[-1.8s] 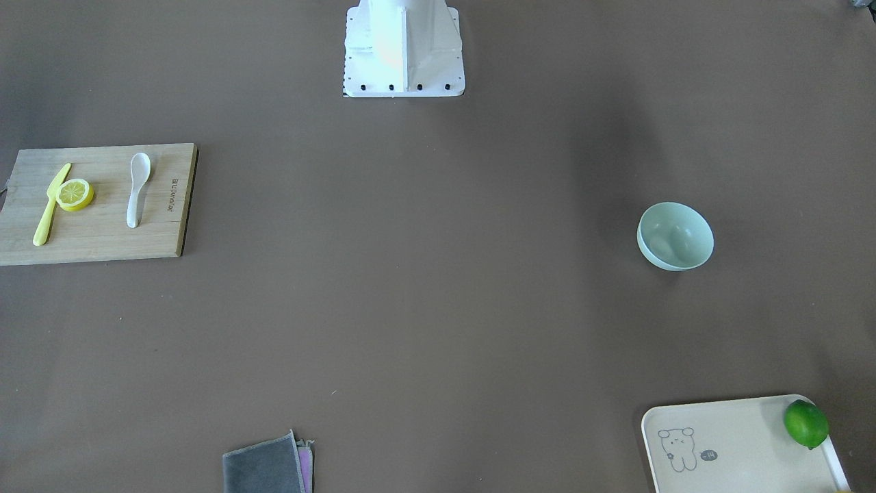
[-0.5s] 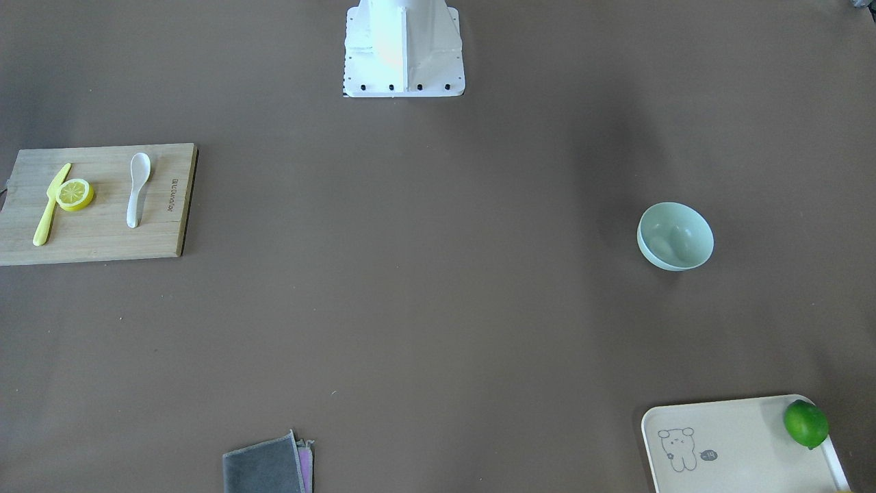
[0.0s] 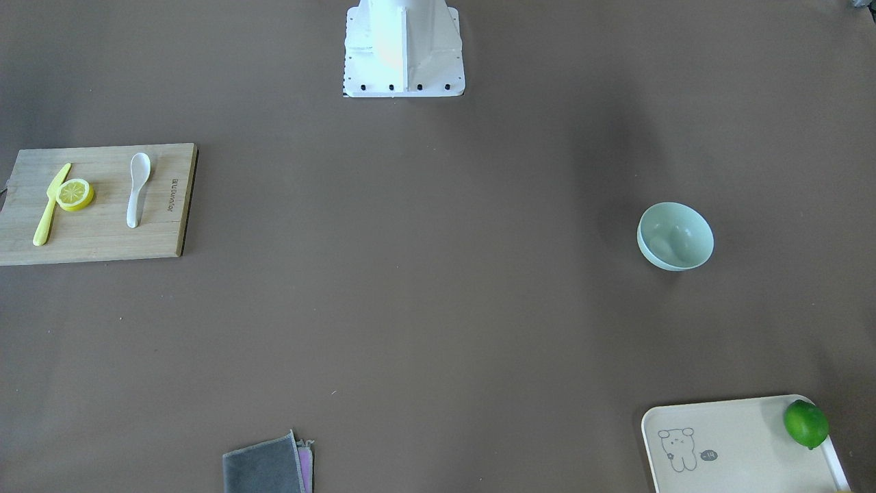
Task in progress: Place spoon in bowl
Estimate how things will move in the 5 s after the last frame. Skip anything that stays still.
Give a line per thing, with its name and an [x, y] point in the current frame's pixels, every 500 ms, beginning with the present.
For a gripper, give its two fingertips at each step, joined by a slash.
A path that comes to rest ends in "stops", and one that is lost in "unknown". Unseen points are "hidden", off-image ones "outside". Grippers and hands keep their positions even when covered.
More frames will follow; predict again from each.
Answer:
pale green bowl: [675, 237] [675, 237] [675, 237] [675, 237] [675, 237] [675, 237] [675, 237] [675, 237] [675, 237] [676, 235] [640, 239]
robot's left gripper: outside outside outside outside outside/[836, 197] [791, 249]/[743, 231] [764, 267]/[721, 256] [736, 259]/[695, 246] [720, 253]/[683, 241] [699, 247]/[695, 246] [676, 244]/[675, 243]
robot's right gripper: outside outside outside outside outside outside outside outside outside outside [19, 224]/outside

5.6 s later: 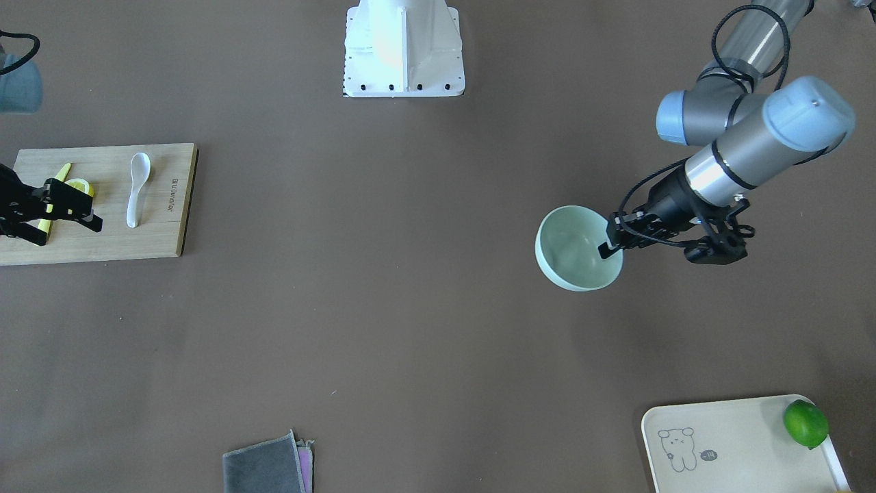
pale green bowl: [579, 248] [495, 248] [417, 248] [416, 253] stops
white ceramic spoon: [137, 186] [137, 186] [137, 186] [137, 186] [137, 186] [137, 186] [137, 186] [137, 186] [137, 186] [142, 186] [163, 185]
robot's left gripper: [585, 255]/[583, 255] [485, 249]/[482, 249] [449, 249]/[447, 249] [448, 251]/[444, 251] [459, 245]/[429, 246] [472, 234]/[425, 234] [477, 232]/[427, 231] [483, 233]/[433, 231] [493, 231]/[444, 230] [497, 232]/[448, 230] [578, 250]/[526, 247]
robot's right gripper: [109, 229]/[59, 238] [109, 229]/[59, 231] [115, 223]/[66, 225] [125, 216]/[77, 218] [131, 208]/[83, 210] [147, 206]/[100, 204] [144, 207]/[96, 208] [157, 202]/[110, 205] [155, 202]/[128, 204] [146, 203]/[138, 204] [161, 197]/[152, 198]

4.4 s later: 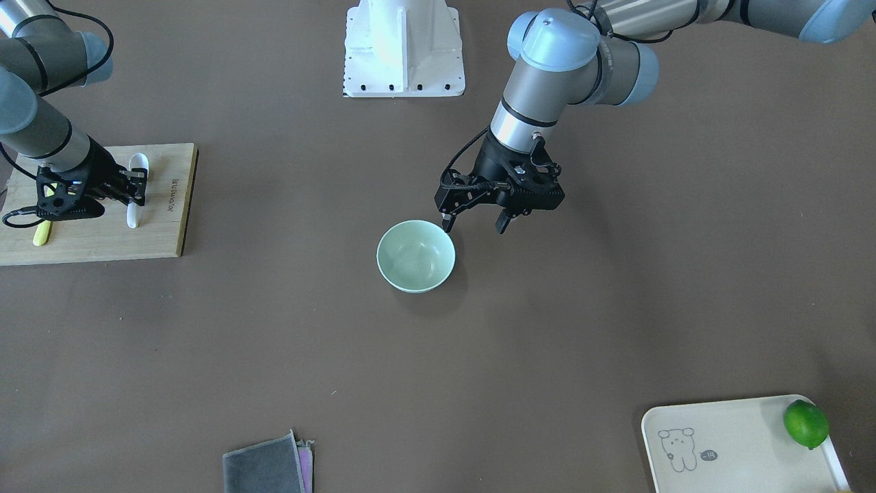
white ceramic spoon: [137, 186] [158, 185] [193, 193] [256, 214] [367, 251] [400, 260] [417, 268] [417, 275] stops
robot's left gripper: [496, 231]/[447, 229] [541, 243]/[490, 241] [690, 260]/[635, 256] [782, 253]/[728, 253] [823, 241]/[769, 241] [831, 241]/[776, 241] [832, 241]/[777, 241] [868, 234]/[809, 233] outside/[854, 218] outside outside
robot's right gripper: [146, 203]/[137, 204] [152, 195]/[143, 197] [201, 211]/[192, 214] [297, 242]/[286, 244] [394, 275]/[384, 277] [425, 279]/[415, 281] [436, 273]/[406, 280] [370, 280]/[313, 298] [118, 298]/[51, 320] outside outside

